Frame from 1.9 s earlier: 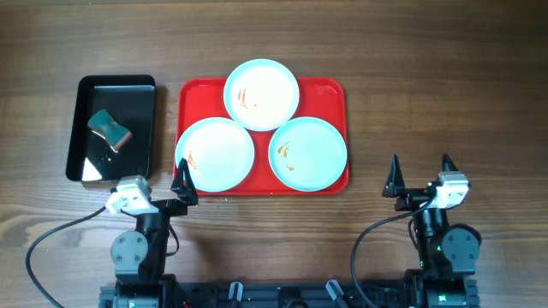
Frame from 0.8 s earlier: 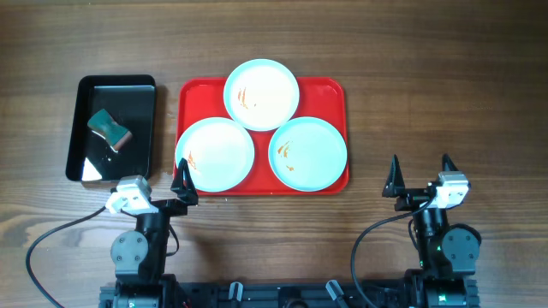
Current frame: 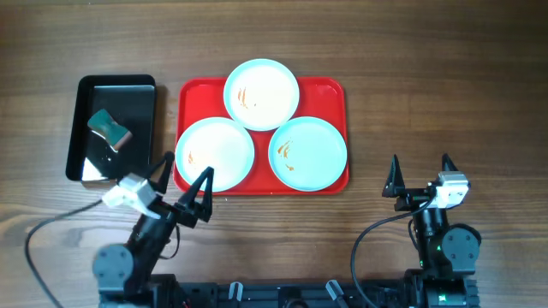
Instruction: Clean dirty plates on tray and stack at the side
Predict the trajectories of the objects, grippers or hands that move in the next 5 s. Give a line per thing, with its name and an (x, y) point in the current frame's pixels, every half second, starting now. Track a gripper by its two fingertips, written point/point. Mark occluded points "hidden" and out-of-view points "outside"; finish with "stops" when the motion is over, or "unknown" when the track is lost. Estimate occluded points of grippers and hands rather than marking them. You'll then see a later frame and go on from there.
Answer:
green sponge: (110, 129) (110, 129) (110, 129) (111, 130) (105, 124) (115, 135) (126, 147) (121, 137) (121, 133) (122, 134) (125, 137)
robot's left gripper: (170, 156)/(207, 172) (129, 108)/(177, 94) (91, 125)/(113, 102) (105, 136)/(124, 121) (115, 133)/(115, 133) (118, 128)/(118, 128) (117, 143)/(133, 129) (119, 131)/(119, 131) (115, 122)/(115, 122) stops
robot's right gripper: (395, 156)/(443, 155) (395, 156)/(443, 155) (395, 156)/(443, 155) (395, 156)/(443, 155) (395, 156)/(443, 155) (395, 156)/(443, 155) (395, 156)/(443, 155) (395, 156)/(443, 155) (389, 156)/(412, 155) (357, 103)/(393, 101) (238, 132)/(256, 127)

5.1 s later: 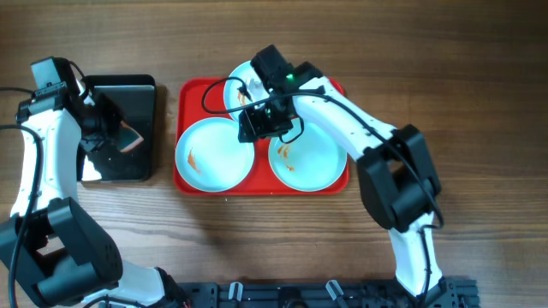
green sponge: (126, 138) (158, 136) (199, 152) (214, 164) (202, 166) (200, 164) (222, 160) (203, 161) (190, 143) (152, 139) (115, 139)
light blue plate: (215, 154) (215, 154) (215, 154) (215, 154) (215, 154) (216, 153) (218, 149) (216, 149) (215, 149) (233, 128) (246, 109)
robot's left gripper: (118, 125)/(118, 125) (149, 123)/(149, 123) (210, 143)/(210, 143) (216, 156)/(216, 155) (193, 155)/(193, 155) (202, 150)/(202, 150) (229, 149)/(229, 149) (202, 150)/(202, 150) (186, 130)/(186, 130) (110, 116)/(110, 116) (102, 126)/(102, 126)
robot's right gripper: (240, 140)/(256, 136) (246, 146)/(250, 145) (248, 144)/(249, 144) (248, 144)/(248, 144) (248, 144)/(249, 144) (249, 144)/(249, 144) (251, 143)/(251, 143) (250, 143)/(250, 143) (250, 143)/(250, 143) (253, 124)/(253, 124) (272, 88)/(272, 88)

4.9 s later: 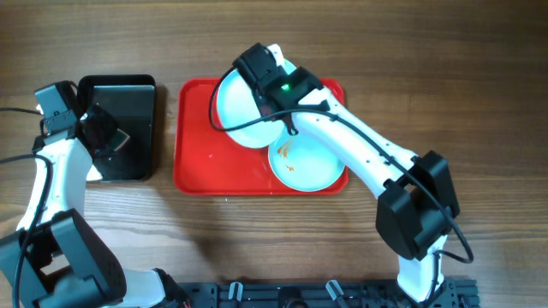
green sponge: (115, 139) (115, 139) (115, 141) (115, 143) (115, 143) (108, 132) (109, 134) (111, 129) stops
light blue plate: (252, 108) (224, 113) (223, 128) (221, 144) (227, 134) (217, 133) (216, 150) (218, 153) (221, 143) (226, 125) (232, 111)
robot's left gripper: (102, 127)/(102, 126) (102, 126)/(102, 126) (102, 127)/(102, 127) (102, 130)/(102, 130) (101, 130)/(101, 130) (94, 119)/(94, 119) (96, 123)/(96, 123) (95, 112)/(95, 111) stops
robot's right gripper: (282, 92)/(282, 92) (239, 93)/(239, 93) (243, 95)/(243, 94) (250, 121)/(250, 121) (262, 119)/(262, 119) (252, 118)/(252, 118) (250, 137)/(251, 137) (246, 133)/(257, 131) (250, 139)/(250, 139) (253, 97)/(254, 97) (245, 91)/(245, 91)

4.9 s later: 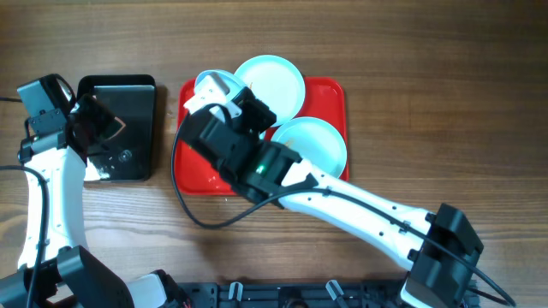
green sponge: (111, 127) (111, 127) (111, 127) (111, 127) (113, 127) (115, 125) (118, 113) (174, 125) (219, 146) (215, 141) (213, 141)
light blue plate: (230, 111) (240, 110) (328, 99) (417, 91) (434, 97) stops
light blue plate: (267, 91) (267, 91) (267, 91) (267, 91) (267, 91) (262, 95) (239, 114) (228, 131) (229, 138) stops
robot's left gripper: (96, 113)/(96, 113) (96, 113)/(96, 113) (97, 114)/(97, 114) (97, 114)/(97, 114) (98, 113)/(99, 112) (101, 114)/(101, 114) (105, 110)/(105, 110) (180, 116)/(181, 116) (230, 134)/(230, 133) (197, 133)/(197, 133) (231, 120)/(231, 120)
robot's right gripper: (246, 89)/(246, 89) (242, 90)/(242, 90) (344, 53)/(345, 53) (481, 99)/(481, 100) (355, 60)/(383, 70) (293, 96)/(314, 96) (280, 103)/(280, 103) (262, 134)/(262, 134) (265, 133)/(265, 133) stops

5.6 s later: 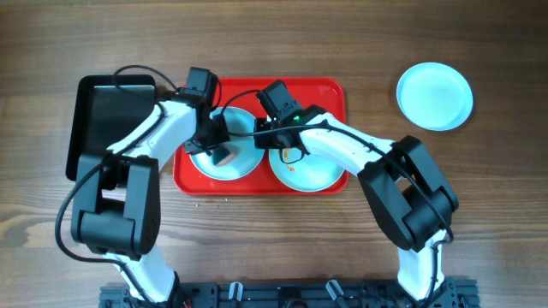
green sponge: (222, 154) (199, 134) (189, 123) (196, 128) (203, 139) (210, 149) (209, 142) (203, 112) (201, 114) (188, 134) (188, 134)
light blue plate: (226, 143) (231, 131) (246, 104) (261, 82) (250, 104) (239, 126) (232, 130) (233, 135) (229, 139) stops
robot's left gripper: (214, 144)/(214, 144) (167, 118)/(167, 118) (185, 109)/(185, 109) (187, 110)/(187, 110) (198, 111)/(198, 111) (218, 138)/(218, 138) (205, 138)/(205, 138) (197, 93)/(197, 93) (207, 97)/(207, 97) (184, 120)/(184, 119) (185, 120)/(185, 120)
robot's right gripper: (263, 137)/(264, 137) (266, 130)/(266, 130) (283, 60)/(283, 60) (297, 44)/(297, 44) (287, 91)/(287, 91) (268, 122)/(268, 122) (268, 123)/(268, 123) (269, 125)/(269, 124) (272, 123)/(272, 123) (263, 73)/(270, 70) (248, 125)/(260, 121)

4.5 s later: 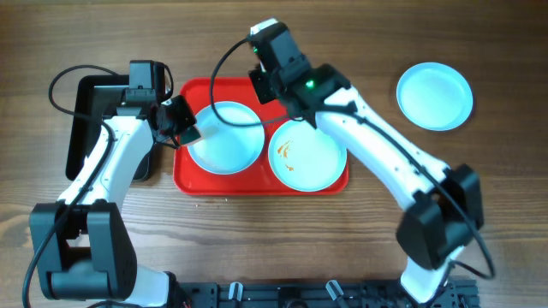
green sponge: (188, 134) (188, 134) (190, 134) (193, 133) (195, 133) (195, 133) (195, 133) (195, 133) (195, 133) (195, 133) (230, 129)
light blue plate: (225, 138) (225, 138) (238, 122) (259, 79) (299, 58) (353, 51) (393, 55) (414, 75) (434, 95) stops
light blue plate: (307, 154) (307, 154) (307, 154) (307, 154) (307, 154) (307, 154) (307, 154) (307, 154) (307, 154) (307, 154) (268, 146)
robot's left gripper: (184, 120)/(184, 119) (185, 120)/(185, 120) (186, 120)/(186, 120) (188, 119)/(188, 119) (190, 119)/(190, 119) (190, 119)/(190, 119) (190, 119)/(190, 118) (190, 118)/(190, 118) (190, 117)/(190, 117) (190, 119)/(190, 119) (224, 119)/(224, 119)
robot's right gripper: (263, 73)/(270, 70) (248, 125)/(260, 121) (272, 108)/(272, 108) (297, 43)/(297, 43) (284, 39)/(284, 38) (351, 45)/(351, 45) (477, 85)/(478, 85) (480, 97)/(487, 103) (352, 97)/(372, 102) (322, 135)/(339, 129) (303, 136)/(303, 136)

